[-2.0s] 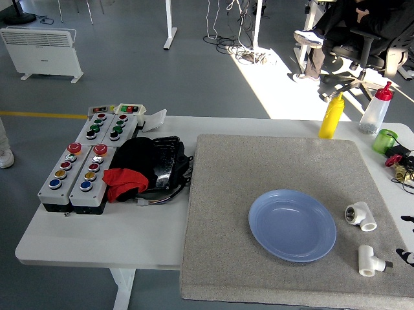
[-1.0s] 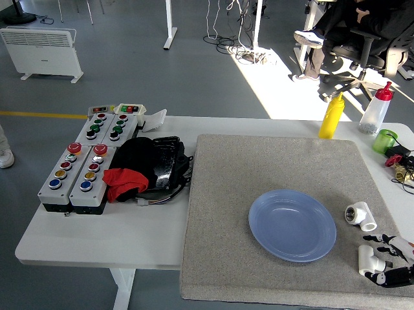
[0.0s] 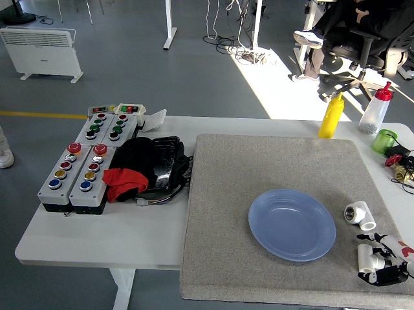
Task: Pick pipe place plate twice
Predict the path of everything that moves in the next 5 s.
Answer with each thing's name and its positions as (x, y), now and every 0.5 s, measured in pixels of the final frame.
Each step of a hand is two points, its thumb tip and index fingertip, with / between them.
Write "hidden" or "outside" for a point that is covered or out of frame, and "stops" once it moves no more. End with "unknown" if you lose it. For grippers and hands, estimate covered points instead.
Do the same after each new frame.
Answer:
white pipe tee with metal valve: (372, 260) (371, 258) (370, 255) (370, 243) (349, 215) (301, 203) (287, 214) stops
black and white robot hand: (359, 274)/(358, 236) (361, 271)/(356, 239) (361, 266)/(355, 238) (361, 252)/(356, 226) (340, 225)/(334, 200) (294, 213)/(284, 189) (294, 218)/(283, 194) (313, 205)/(305, 173) (359, 215)/(356, 183) (358, 224)/(358, 191) (352, 228)/(354, 194)

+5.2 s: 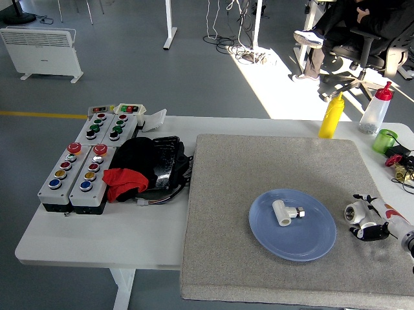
white pipe tee with threaded socket: (360, 216) (360, 214) (339, 204) (314, 202) (297, 230) stops
black and white robot hand: (351, 229)/(354, 196) (354, 223)/(354, 198) (334, 215)/(332, 187) (310, 214)/(304, 184) (296, 243)/(285, 211) (298, 242)/(291, 199) (316, 220)/(320, 176) (373, 168)/(395, 134) outside outside outside

